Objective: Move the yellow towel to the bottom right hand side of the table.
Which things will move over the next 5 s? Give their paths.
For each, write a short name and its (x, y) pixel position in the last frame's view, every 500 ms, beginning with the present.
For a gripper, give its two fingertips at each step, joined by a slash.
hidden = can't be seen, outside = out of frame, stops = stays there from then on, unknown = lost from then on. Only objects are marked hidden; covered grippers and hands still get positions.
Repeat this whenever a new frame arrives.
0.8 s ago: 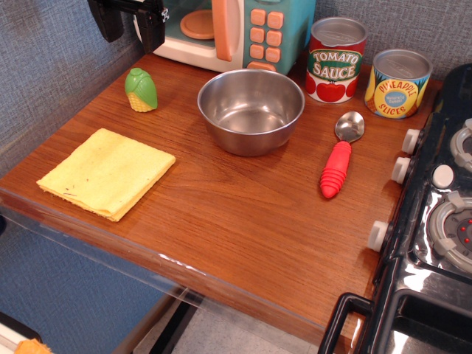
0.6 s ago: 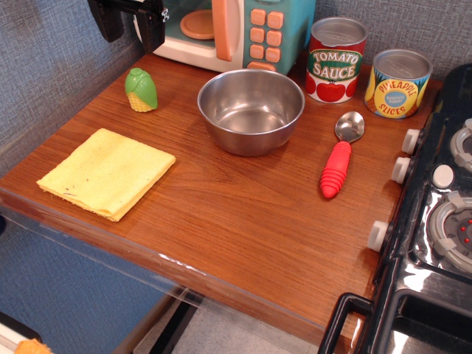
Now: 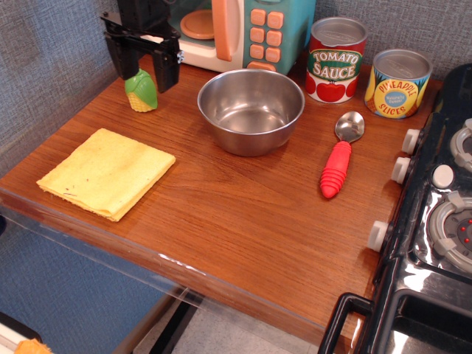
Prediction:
yellow towel: (106, 173) (106, 173) (106, 173) (104, 174) (121, 194) (190, 228) (227, 240) (239, 240) stops
black robot gripper: (128, 77)/(165, 90) (91, 105)/(130, 120) (83, 160)/(120, 177) (75, 176)/(112, 194) (88, 194)/(122, 218) (155, 228)/(190, 262) (193, 238)/(237, 271) (207, 223)/(257, 240) (199, 181)/(248, 195) (186, 140)/(234, 157) (173, 124)/(221, 145)

